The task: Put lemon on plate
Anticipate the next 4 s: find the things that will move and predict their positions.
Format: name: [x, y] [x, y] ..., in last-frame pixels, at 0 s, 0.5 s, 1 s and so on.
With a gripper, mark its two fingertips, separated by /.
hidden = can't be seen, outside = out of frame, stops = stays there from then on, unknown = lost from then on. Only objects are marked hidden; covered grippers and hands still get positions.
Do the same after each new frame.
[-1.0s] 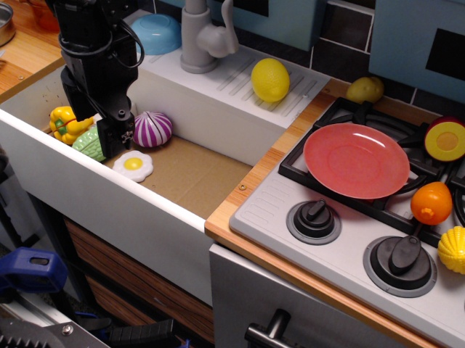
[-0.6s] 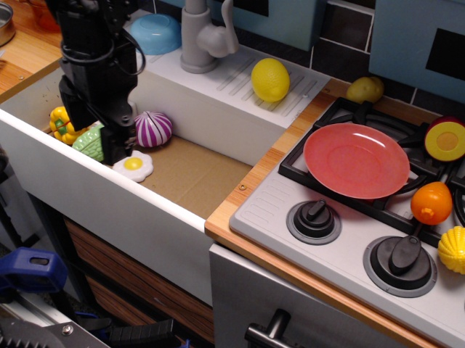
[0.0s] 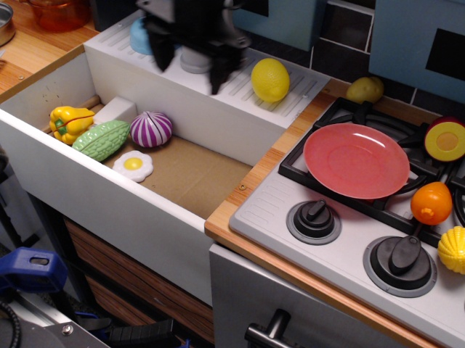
yellow lemon: [270, 80] [270, 80] [270, 80] [271, 80] [273, 80] [267, 82] [324, 71] [383, 91] [379, 88]
black robot gripper: [163, 71]/[215, 94] [219, 73]/[268, 89] [240, 68]/[287, 81] [252, 74]/[296, 88] [251, 86]/[293, 99] [243, 88]/[287, 102] [292, 80]/[349, 94] [348, 103]/[412, 115] [345, 102]/[409, 112]

